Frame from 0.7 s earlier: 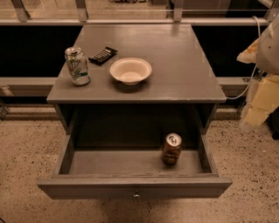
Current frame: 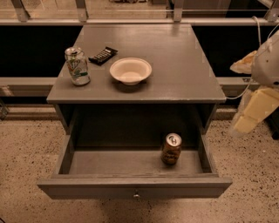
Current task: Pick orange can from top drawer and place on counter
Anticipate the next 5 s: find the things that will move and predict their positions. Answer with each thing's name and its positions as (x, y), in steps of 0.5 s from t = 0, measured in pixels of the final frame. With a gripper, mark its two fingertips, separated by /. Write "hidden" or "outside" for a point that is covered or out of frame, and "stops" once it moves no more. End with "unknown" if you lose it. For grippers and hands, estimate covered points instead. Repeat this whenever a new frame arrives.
orange soda can: (172, 149) (172, 149) (172, 149) (172, 149) (172, 149) (172, 149) (171, 149) (171, 149) (172, 148) (181, 139) (207, 118)
robot gripper: (231, 68)/(233, 133) (214, 100)/(206, 159) (208, 108)/(197, 165) (201, 114)/(186, 169) (196, 118)/(176, 168) (186, 118)/(166, 163) (178, 123)/(161, 159) (171, 130)/(159, 156) (169, 131)/(160, 151) (177, 122)/(169, 139) (201, 101)/(194, 119)

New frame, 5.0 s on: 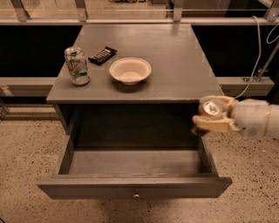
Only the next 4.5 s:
orange soda can: (207, 118) (211, 89) (216, 60) (191, 52) (174, 61) (170, 73) (168, 73) (167, 74) stops
robot gripper: (201, 101)/(194, 119) (204, 71)/(199, 89) (208, 41)/(205, 59) (187, 31)/(181, 48) (168, 43)/(161, 57) (165, 56)/(158, 69) (164, 57)/(156, 71) (166, 54)/(156, 74) (171, 48)/(161, 78) (190, 30)/(180, 72)

